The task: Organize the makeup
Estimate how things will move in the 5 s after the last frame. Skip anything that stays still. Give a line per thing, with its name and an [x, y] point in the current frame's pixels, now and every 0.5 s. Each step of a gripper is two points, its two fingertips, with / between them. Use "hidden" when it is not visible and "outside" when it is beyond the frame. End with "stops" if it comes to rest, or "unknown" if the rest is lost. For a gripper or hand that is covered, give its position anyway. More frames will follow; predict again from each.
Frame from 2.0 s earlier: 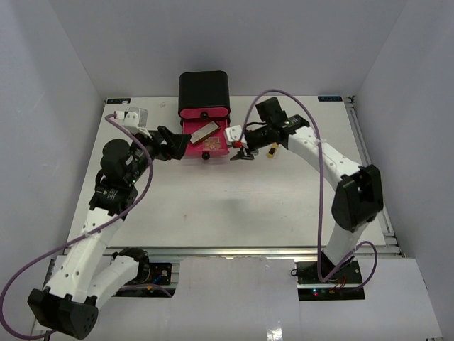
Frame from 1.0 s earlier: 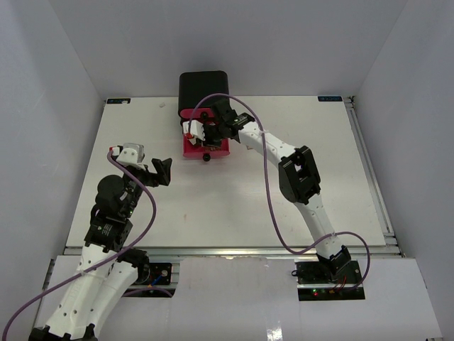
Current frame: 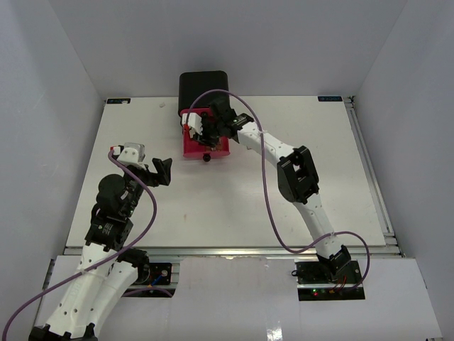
pale pink makeup compact: [250, 139] [250, 139] [250, 139] [250, 139] [251, 139] [252, 139] [250, 139] [248, 139] [231, 129] hidden hidden
robot's right gripper: [199, 144]/[199, 137] [230, 131]/[234, 123] [240, 136]/[253, 129] [241, 135]/[255, 130] [242, 139]/[257, 134] [244, 140]/[258, 135] [245, 139]/[254, 136] [245, 142]/[254, 138] [234, 133]/[240, 124] [202, 148]/[201, 135] [207, 147]/[205, 135]

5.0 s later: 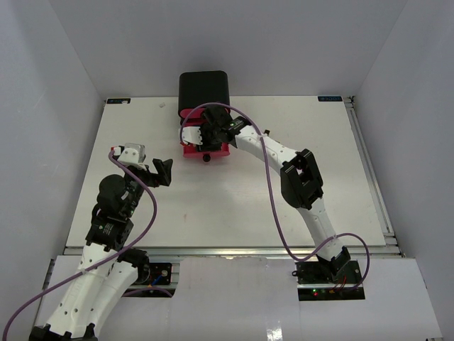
pink drawer with black knob: [206, 139] [206, 139] [206, 139] [206, 139] [205, 139] [204, 124] [204, 116] stops
robot's left gripper: [146, 154]/[171, 159] [146, 154]/[171, 159] [146, 154]/[171, 159] [147, 154]/[172, 159] [147, 154]/[172, 159] [147, 154]/[172, 159] [147, 154]/[172, 159] [154, 154]/[178, 159] [195, 170]/[205, 164] [206, 149]/[210, 143] [203, 138]/[205, 132]
robot's right gripper: [207, 147]/[205, 135] [205, 146]/[204, 132] [204, 161]/[203, 160] [214, 185]/[214, 185] [208, 165]/[208, 163] [203, 146]/[203, 143] [205, 135]/[205, 131] [204, 153]/[203, 149] [257, 151]/[259, 148] [268, 144]/[270, 141] [267, 145]/[269, 142]

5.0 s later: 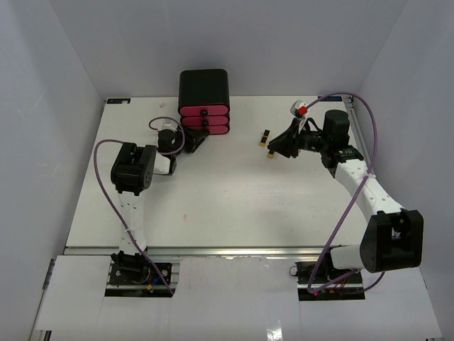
pink drawer with black knob: [205, 123] [205, 123] [205, 123] [205, 139] stops
black and gold lipstick: [273, 149] [273, 149] [273, 149] [273, 149] [273, 149] [273, 149] [273, 149] [273, 149] [276, 153] [259, 147] hidden
robot's left gripper: [203, 138]/[206, 132] [203, 137]/[205, 130] [204, 134]/[206, 129] [203, 151]/[205, 147] [201, 155]/[205, 146] [192, 166]/[197, 157] [164, 125]/[180, 120] [148, 148]/[170, 148] [148, 152]/[171, 152] stops
robot's right gripper: [267, 146]/[269, 142] [267, 146]/[269, 143] [267, 146]/[269, 143] [267, 146]/[269, 143] [266, 148]/[270, 142] [269, 150]/[275, 146] [264, 151]/[277, 149] [269, 148]/[280, 149] [274, 153]/[280, 153] [230, 146]/[232, 141] [204, 146]/[204, 141]

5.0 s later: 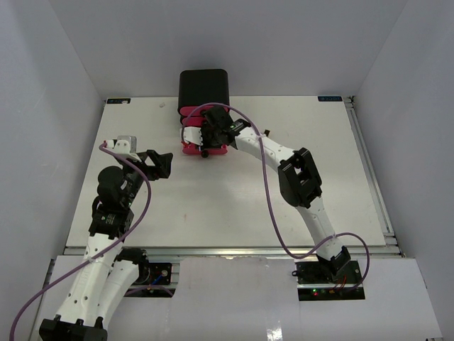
robot's right gripper: [206, 146]/[205, 141] [213, 142]/[212, 135] [213, 147]/[215, 137] [246, 131]/[255, 125] [259, 131]/[275, 131] [263, 136]/[270, 136] [261, 136]/[266, 136] [223, 139]/[226, 134] [205, 134]/[205, 129] [205, 136]/[205, 131] [205, 141]/[205, 128]

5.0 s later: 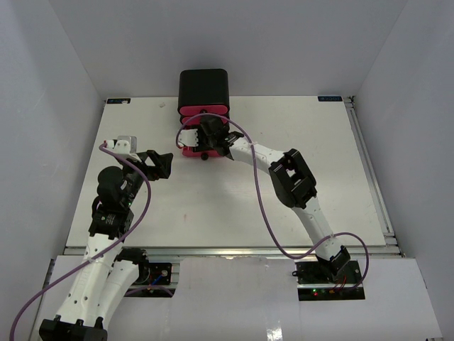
pink drawer with black knob: [205, 142] [205, 142] [205, 142] [205, 142] [205, 142] [205, 137] [205, 128] [205, 123] stops
robot's left gripper: [149, 152]/[171, 153] [149, 152]/[171, 153] [149, 152]/[171, 153] [149, 152]/[171, 153] [149, 152]/[171, 153] [149, 152]/[171, 153] [149, 152]/[171, 153] [149, 152]/[172, 153] [149, 152]/[172, 153] [164, 154]/[184, 159] [189, 156]/[205, 161]
robot's right gripper: [205, 140]/[205, 128] [204, 148]/[203, 136] [204, 162]/[204, 161] [206, 166]/[206, 165] [208, 166]/[208, 165] [207, 158]/[207, 156] [213, 145]/[213, 142] [213, 141]/[213, 130] [212, 144]/[213, 130] [214, 162]/[216, 143] [299, 142]/[314, 130]

